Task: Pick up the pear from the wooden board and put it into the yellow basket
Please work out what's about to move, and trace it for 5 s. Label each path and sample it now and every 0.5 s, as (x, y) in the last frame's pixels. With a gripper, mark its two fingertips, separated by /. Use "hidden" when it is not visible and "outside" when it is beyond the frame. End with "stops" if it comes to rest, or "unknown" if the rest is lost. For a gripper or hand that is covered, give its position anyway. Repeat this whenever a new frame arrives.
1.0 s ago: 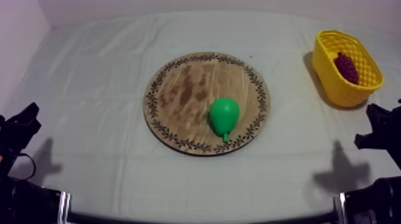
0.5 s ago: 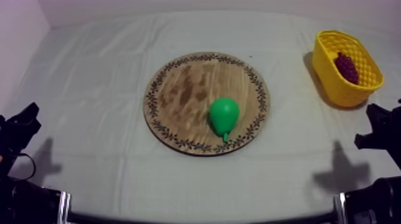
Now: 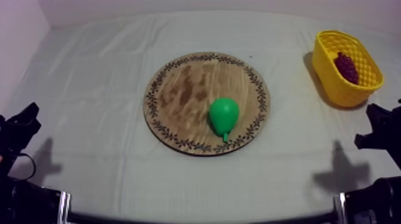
robot's right gripper: (372, 110)/(373, 110) (372, 110)/(373, 110) (371, 90)/(372, 90) (346, 17)/(346, 17) outside (237, 37)/(237, 37) (233, 73)/(233, 73) (212, 81)/(257, 67) (212, 104)/(255, 86) (210, 117)/(248, 98) (208, 122)/(246, 104)

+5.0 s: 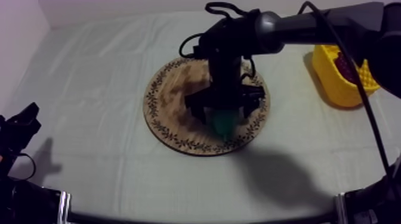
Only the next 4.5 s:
green toy pear: (224, 118) (258, 79) (292, 41) (331, 33) (363, 48) (351, 75) hidden hidden hidden hidden
robot's right gripper: (208, 122)/(246, 104) (219, 115)/(246, 102) (257, 54)/(285, 45) (333, 11)/(358, 7) (349, 47)/(372, 45) (342, 50)/(370, 48) (351, 53)/(378, 48) (353, 91)/(376, 83) (361, 107)/(366, 105) (364, 107)/(364, 107)

